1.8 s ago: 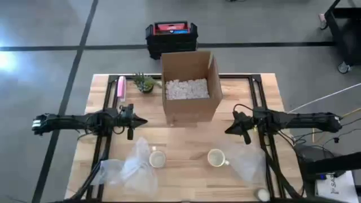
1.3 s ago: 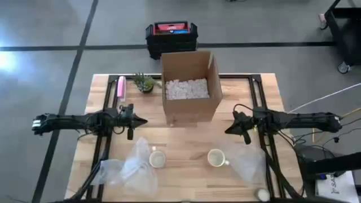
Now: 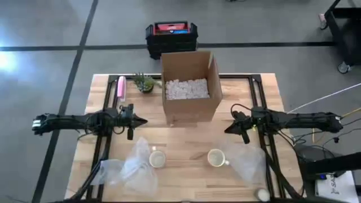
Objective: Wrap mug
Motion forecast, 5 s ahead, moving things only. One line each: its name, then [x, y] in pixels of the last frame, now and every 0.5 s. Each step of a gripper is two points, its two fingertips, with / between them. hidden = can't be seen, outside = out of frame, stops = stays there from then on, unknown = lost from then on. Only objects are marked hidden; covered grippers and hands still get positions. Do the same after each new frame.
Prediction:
left gripper: [148, 121]/[148, 122] [148, 121]/[148, 122] [148, 121]/[148, 122] [148, 121]/[148, 122] [148, 121]/[148, 122] [148, 121]/[148, 122] [148, 117]/[148, 118] [148, 113]/[148, 114] [149, 111]/[149, 113] [154, 111]/[154, 112] [158, 115]/[158, 116]
right gripper: [224, 131]/[225, 133] [224, 126]/[225, 127] [223, 125]/[224, 127] [223, 129]/[223, 130] [222, 132]/[222, 134] [230, 138]/[232, 142] [232, 142]/[235, 148] [230, 144]/[232, 149] [230, 142]/[231, 144] [230, 134]/[232, 142] [222, 147]/[225, 154]

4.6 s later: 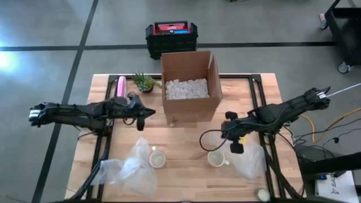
cream mug: [217, 158] [217, 158] [219, 156] [231, 134] [230, 114] stops
bubble wrap sheet: [243, 157] [243, 157] [243, 157] [241, 157] [241, 157] [241, 157] [241, 157] [241, 157] [240, 157] [237, 156] [234, 155]
left gripper: [156, 111]/[156, 112] [159, 116]/[159, 117] [159, 116]/[159, 117] [159, 116]/[159, 117] [159, 116]/[159, 117] [159, 116]/[159, 117] [159, 116]/[159, 117] [160, 116]/[160, 117] [161, 116]/[161, 118] [164, 123]/[164, 125] [168, 127]/[168, 129]
right gripper: [230, 133]/[232, 142] [221, 150]/[223, 157] [222, 149]/[224, 154] [232, 128]/[232, 131] [232, 110]/[231, 113] [234, 106]/[232, 111] [240, 98]/[237, 109] [238, 133]/[239, 145] [228, 145]/[229, 156] [215, 150]/[215, 154] [212, 151]/[213, 154]

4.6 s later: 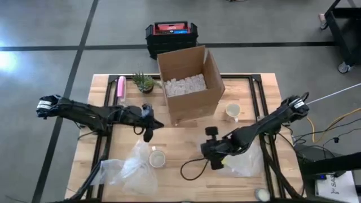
bubble wrap sheet: [236, 156] [233, 155] [230, 154] [226, 153] [221, 153] [220, 153] [218, 154] [217, 155] [216, 156] [215, 156] [206, 154]
left gripper: [164, 125]/[164, 126] [169, 127]/[169, 129] [174, 130]/[174, 132] [179, 133]/[178, 135] [196, 144]/[196, 148] [201, 145]/[199, 152] [201, 143]/[199, 151] [199, 142]/[198, 146] [199, 142]/[198, 143] [199, 142]/[198, 143] [196, 142]/[195, 143]
right gripper: [212, 151]/[213, 153] [212, 151]/[212, 154] [212, 152]/[212, 154] [212, 152]/[212, 154] [205, 153]/[206, 154] [203, 152]/[203, 154] [206, 154]/[206, 155] [216, 157]/[216, 159] [223, 163]/[224, 167] [226, 173]/[228, 183] [224, 166]/[225, 175]

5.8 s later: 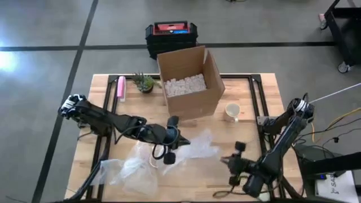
bubble wrap sheet: [191, 151] [192, 150] [199, 150] [198, 150] [198, 154] [199, 156] [200, 157] [201, 158] [201, 158] [202, 157] [200, 149]
left gripper: [191, 142]/[190, 144] [190, 142]/[190, 143] [180, 134]/[180, 136] [167, 118]/[170, 128] [187, 140]/[188, 149] [190, 147]/[190, 155] [187, 151]/[185, 159] [183, 156]/[179, 165] [179, 160]/[175, 169] [179, 158]/[178, 162] [179, 136]/[179, 138]
right gripper: [221, 157]/[220, 161] [223, 157]/[223, 161] [235, 159]/[235, 162] [236, 160]/[236, 162] [232, 159]/[232, 161] [231, 159]/[231, 161] [231, 159]/[231, 161] [231, 159]/[231, 161] [231, 159]/[231, 161] [231, 159]/[231, 161] [224, 160]/[224, 162]

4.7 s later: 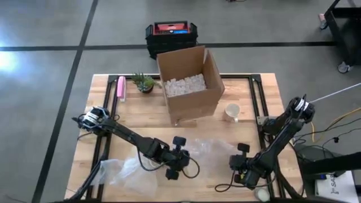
bubble wrap sheet: [202, 156] [199, 144] [199, 144] [199, 144] [196, 146] [195, 147] [195, 147] [198, 147] [199, 148] [204, 150] [201, 150]
left gripper: [180, 157]/[179, 159] [178, 122]/[179, 124] [175, 125]/[175, 127] [169, 127]/[171, 130] [162, 123]/[166, 134] [160, 134]/[162, 146] [161, 153]/[160, 164] [164, 157]/[163, 161] [160, 158]/[159, 161] [186, 141]/[186, 144] [170, 152]/[171, 156]
right gripper: [231, 159]/[231, 161] [220, 161]/[220, 162] [219, 165]/[219, 167] [232, 168]/[232, 170] [231, 165]/[231, 167] [230, 164]/[230, 166] [228, 163]/[228, 165] [228, 164]/[228, 166] [227, 165]/[227, 167] [223, 165]/[223, 167] [225, 167]/[225, 170]

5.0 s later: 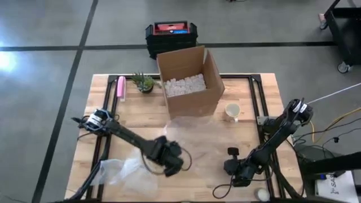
bubble wrap sheet: [201, 150] [200, 150] [200, 150] [198, 152] [196, 153] [194, 153] stops
left gripper: [170, 152]/[171, 156] [175, 148]/[176, 151] [177, 144]/[178, 147] [168, 153]/[169, 156] [176, 153]/[177, 157] [188, 151]/[189, 154] [198, 150]/[198, 154] [202, 151]/[201, 156] [192, 149]/[192, 156] [183, 147]/[182, 155] [179, 146]/[179, 155]
right gripper: [225, 167]/[225, 170] [221, 169]/[222, 172] [220, 170]/[221, 172] [229, 167]/[229, 170] [232, 167]/[232, 169] [233, 166]/[233, 168] [235, 166]/[235, 168] [236, 167]/[236, 169] [240, 165]/[239, 170] [243, 164]/[242, 170] [231, 159]/[231, 163]

